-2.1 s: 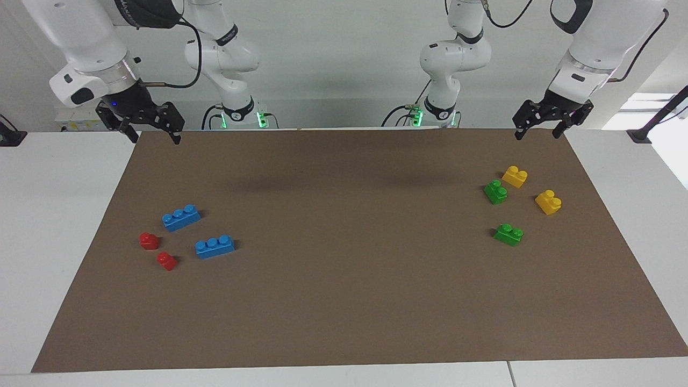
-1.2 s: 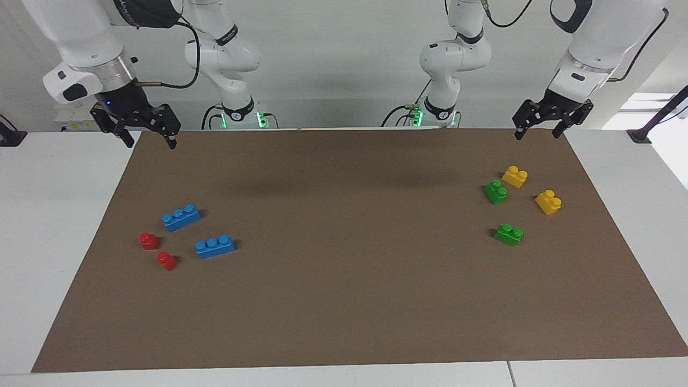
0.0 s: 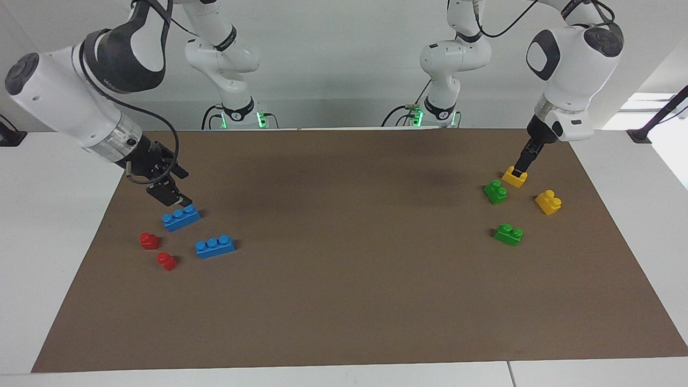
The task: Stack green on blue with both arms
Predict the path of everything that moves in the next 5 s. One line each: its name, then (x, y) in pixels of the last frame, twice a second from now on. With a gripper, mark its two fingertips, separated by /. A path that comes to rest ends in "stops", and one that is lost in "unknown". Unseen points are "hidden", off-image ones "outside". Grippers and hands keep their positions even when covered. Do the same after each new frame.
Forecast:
long blue brick: (215, 247) (215, 247) (215, 247) (215, 247) (215, 247) (215, 247) (215, 247) (215, 247) (215, 245) (233, 245) (299, 237)
robot's left gripper: (518, 174)/(529, 155) (518, 206)/(524, 186) (518, 226)/(522, 205) (521, 240)/(522, 218) (516, 246)/(516, 223) (515, 246)/(517, 222) (517, 248)/(517, 224) (516, 249)/(516, 228) (515, 247)/(514, 234) (515, 246)/(514, 237) (517, 236)/(517, 227)
robot's right gripper: (186, 178)/(189, 203) (196, 206)/(197, 233) (202, 224)/(203, 252) (203, 230)/(206, 256) (203, 230)/(207, 255) (201, 233)/(205, 256) (201, 238)/(204, 261) (203, 242)/(205, 260) (203, 248)/(205, 256) (222, 250)/(224, 259) (292, 235)/(293, 246)

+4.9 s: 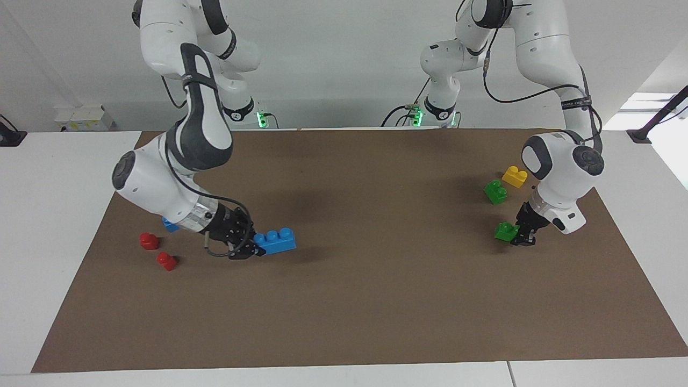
long blue brick: (275, 242) (338, 229) (353, 225) (357, 222) stops
green brick: (507, 232) (505, 209) (478, 202) (436, 200) (400, 199) (383, 200) (367, 202) (361, 204) (361, 208) stops
robot's left gripper: (516, 242)/(515, 233) (519, 220)/(518, 210) (488, 213)/(484, 203) (439, 210)/(435, 201) (407, 208)/(405, 199) (387, 211)/(384, 203) (375, 211)/(373, 203) (372, 214)/(369, 205) (373, 217)/(370, 209) (372, 219)/(370, 211) (375, 224)/(372, 207)
robot's right gripper: (269, 241)/(270, 252) (328, 226)/(328, 237) (342, 224)/(341, 233) (346, 220)/(346, 229) stops

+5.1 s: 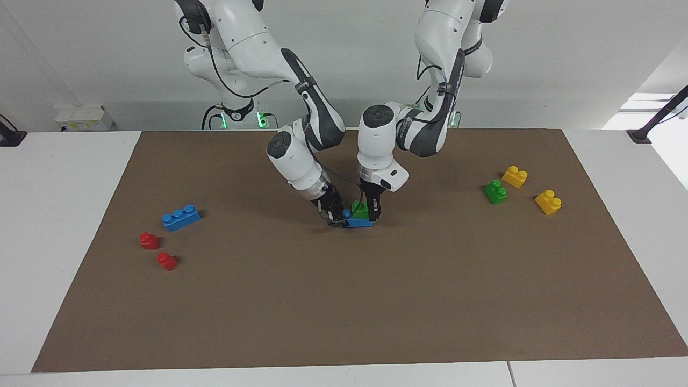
robot's left gripper: (376, 225)/(372, 206) (392, 232)/(390, 209) (427, 241)/(429, 218) (455, 238)/(464, 216) (484, 229)/(502, 211) (504, 222)/(531, 209) (515, 204)/(548, 198) (514, 179)/(548, 176) (511, 170)/(545, 167) (509, 149)/(542, 146) (507, 147)/(540, 145)
robot's right gripper: (346, 218)/(346, 226) (344, 212)/(345, 230) (338, 210)/(340, 233) (286, 205)/(289, 230) (216, 204)/(235, 219) (183, 186)/(213, 192) (162, 153)/(198, 155) (151, 136)/(188, 137) (144, 135)/(181, 138) stops

